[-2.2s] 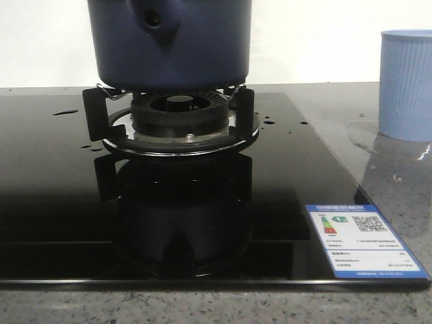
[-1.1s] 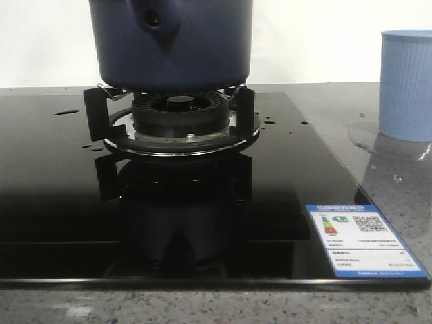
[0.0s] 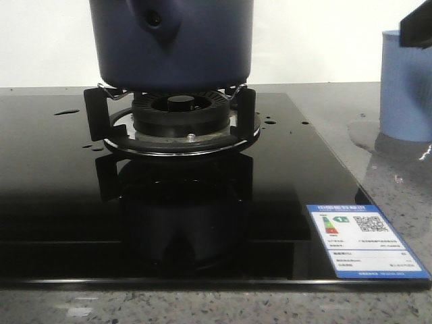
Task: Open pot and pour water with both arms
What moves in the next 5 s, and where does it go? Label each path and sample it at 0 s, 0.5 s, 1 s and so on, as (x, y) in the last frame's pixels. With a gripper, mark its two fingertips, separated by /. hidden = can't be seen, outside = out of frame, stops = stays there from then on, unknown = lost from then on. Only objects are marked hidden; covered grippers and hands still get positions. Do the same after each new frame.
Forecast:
black robot gripper: (401, 35)/(431, 32) (373, 72)/(431, 67) (381, 73)/(431, 70) outside outside outside outside outside outside outside outside

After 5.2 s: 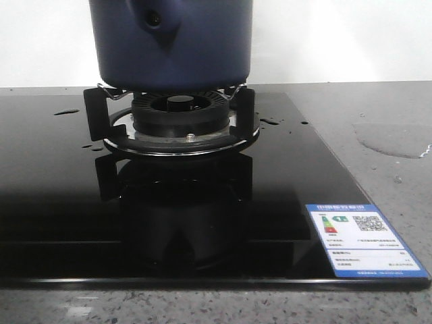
black robot gripper: outside outside (407, 82)/(431, 77) (408, 70)/(431, 65) outside outside outside outside outside outside outside

